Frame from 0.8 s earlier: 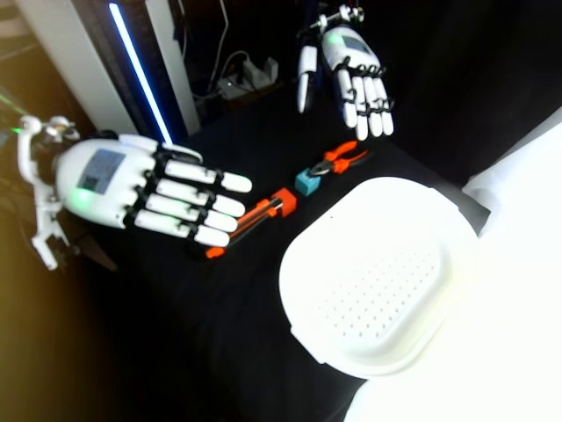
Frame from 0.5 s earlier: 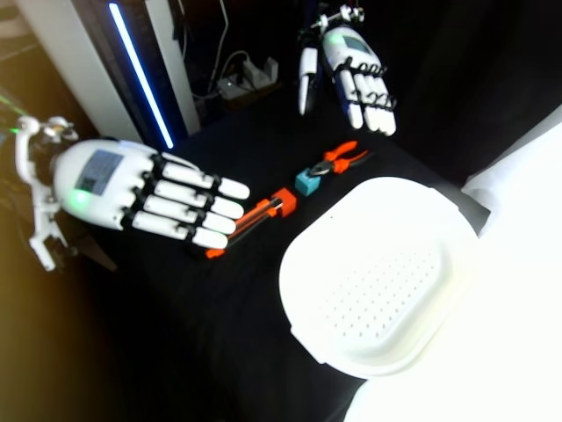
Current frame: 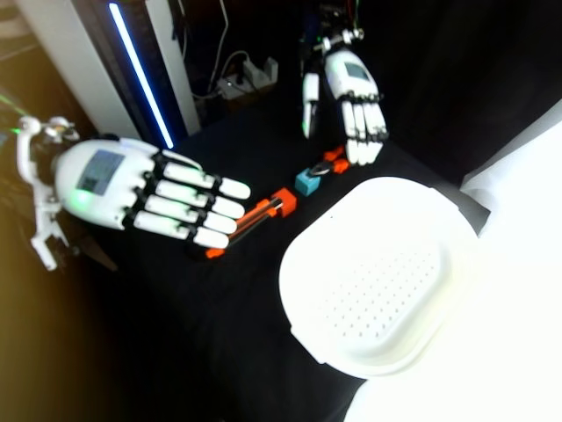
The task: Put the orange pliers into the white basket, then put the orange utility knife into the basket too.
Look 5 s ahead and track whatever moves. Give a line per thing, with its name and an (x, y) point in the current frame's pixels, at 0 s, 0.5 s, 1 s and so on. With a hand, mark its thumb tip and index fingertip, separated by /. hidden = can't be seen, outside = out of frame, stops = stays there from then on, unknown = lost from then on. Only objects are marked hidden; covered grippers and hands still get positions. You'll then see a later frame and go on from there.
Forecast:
orange pliers: (339, 160) (352, 144) (365, 128) (378, 112) (379, 187) (363, 242) (359, 252) (360, 252) (358, 251) (354, 250) (353, 249)
orange utility knife: (243, 228) (243, 228) (243, 228) (243, 228) (243, 228) (243, 228) (243, 228) (243, 228) (230, 224) (203, 192) (240, 200)
white basket: (379, 277) (378, 275) (378, 272) (377, 270) (377, 270) (377, 270) (377, 270) (378, 270) (375, 270) (371, 267) (370, 266)
left robot hand: (200, 170)/(249, 193) (201, 169)/(249, 193) (201, 169)/(249, 193) (201, 168)/(249, 193) (202, 169)/(250, 192) (201, 169)/(249, 192) (211, 181)/(261, 206) (230, 194)/(281, 218) (245, 197)/(280, 218) (237, 162)/(273, 171) (276, 172)/(311, 172)
right robot hand: (307, 135)/(353, 162) (324, 139)/(366, 154) (340, 144)/(378, 147) (357, 148)/(391, 140) (354, 207)/(373, 214) (348, 212)/(408, 253) (333, 154)/(384, 185) (332, 104)/(373, 118) (342, 95)/(387, 102) stops

